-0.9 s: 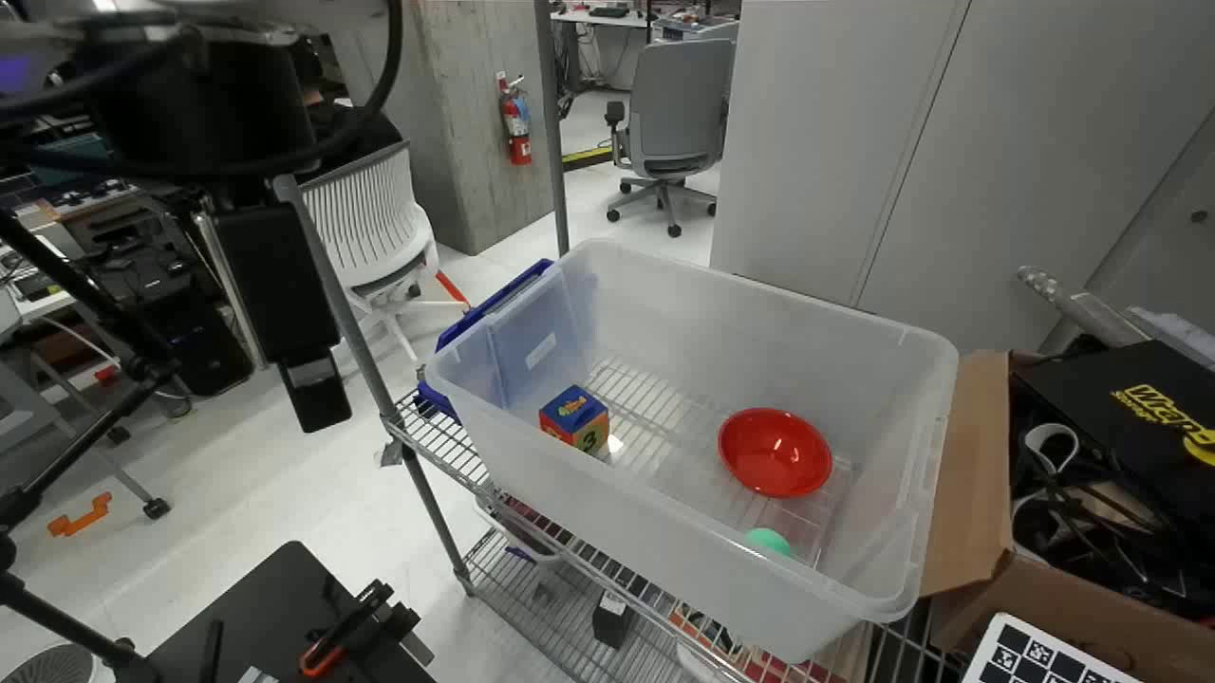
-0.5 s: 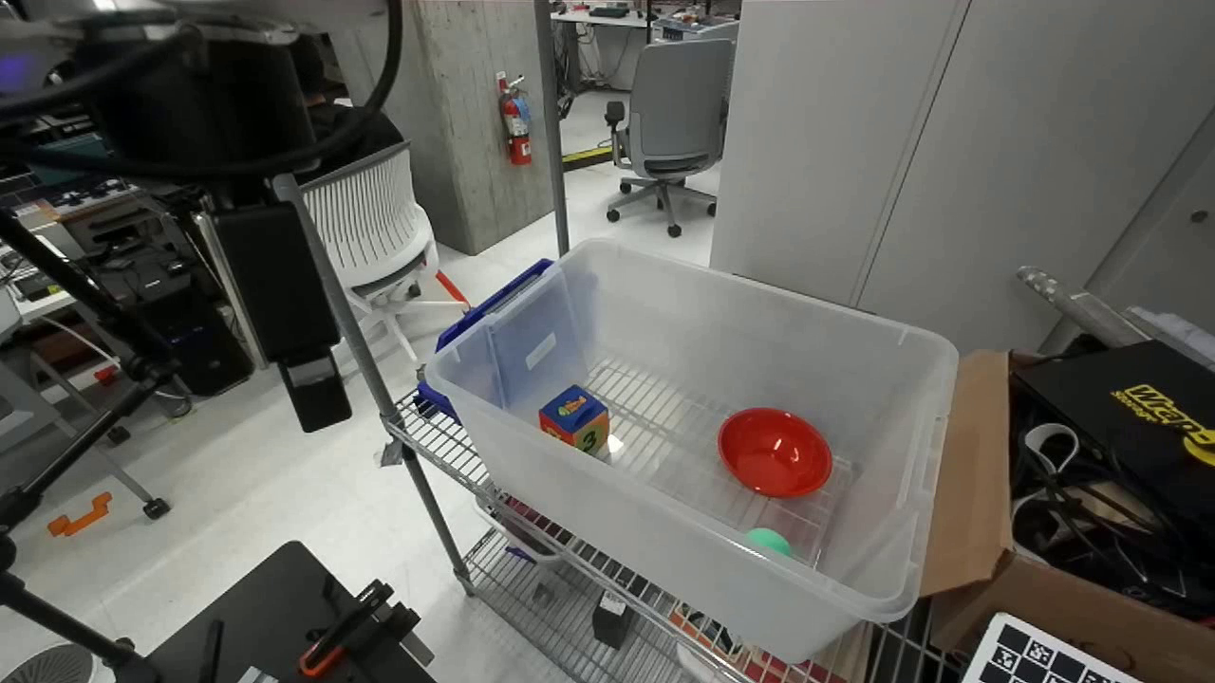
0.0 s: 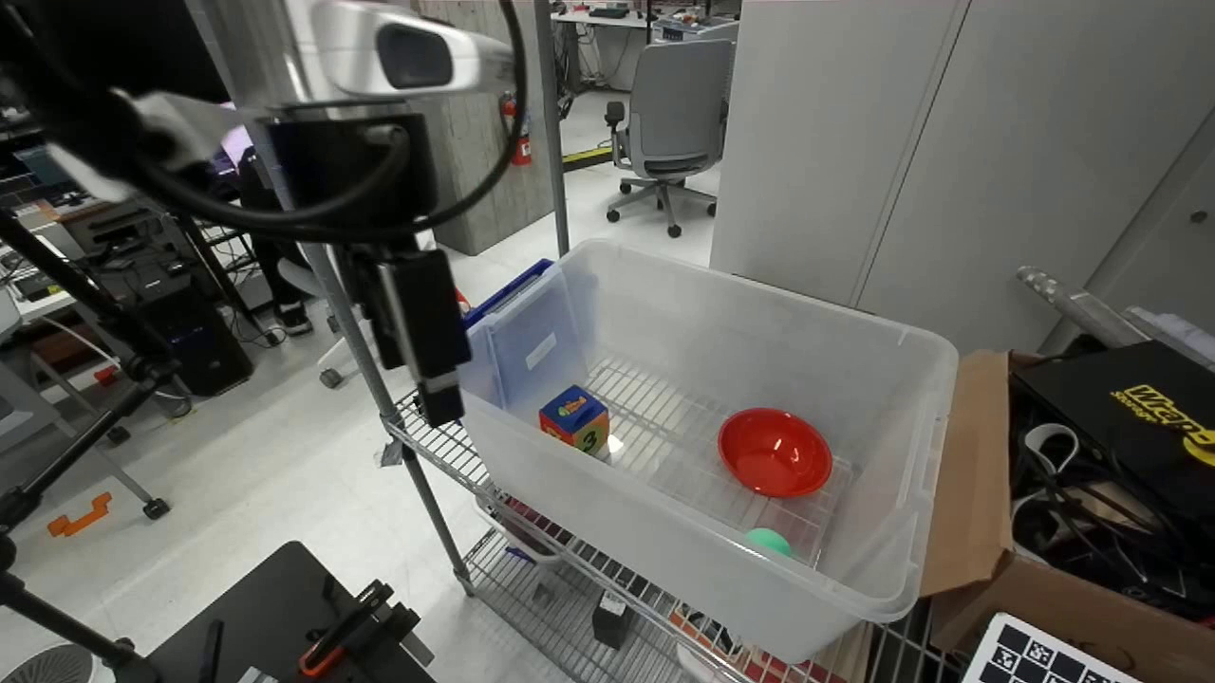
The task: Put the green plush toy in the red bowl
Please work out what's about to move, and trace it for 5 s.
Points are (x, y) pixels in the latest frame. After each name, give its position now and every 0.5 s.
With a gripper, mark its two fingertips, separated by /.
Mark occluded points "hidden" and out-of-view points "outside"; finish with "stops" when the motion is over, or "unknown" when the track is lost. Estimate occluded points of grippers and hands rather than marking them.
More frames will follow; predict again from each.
green plush toy: (767, 550) (767, 550) (767, 550) (767, 550) (767, 550) (767, 550) hidden hidden hidden (771, 448) (775, 454)
gripper: (443, 419)/(401, 368) (621, 358)/(575, 314) (721, 372)/(675, 332) (737, 490)/(695, 453) (762, 517)/(712, 492) (795, 543)/(737, 523) (778, 577)/(738, 563) (749, 582)/(741, 579) (772, 528)/(769, 527) (752, 461)/(750, 460) (760, 471)/(757, 470)

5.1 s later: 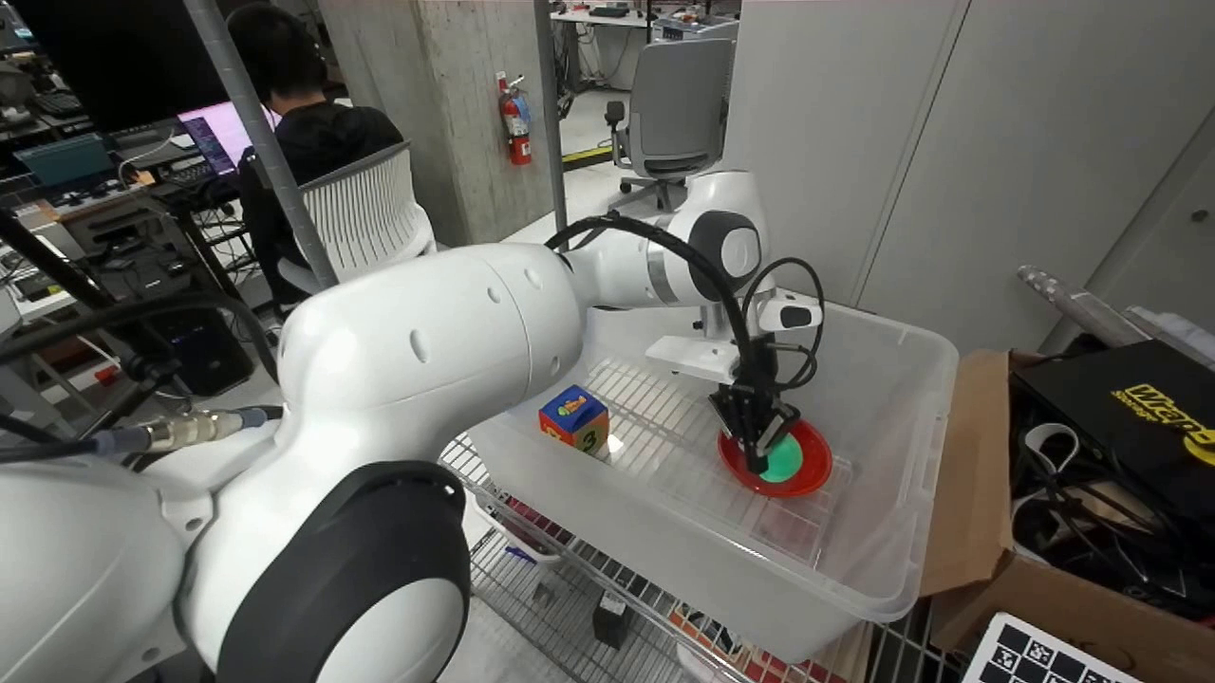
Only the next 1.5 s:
gripper: (759, 471)/(757, 470) (765, 465)/(763, 464) (772, 455)/(767, 453) (768, 463)/(736, 449)

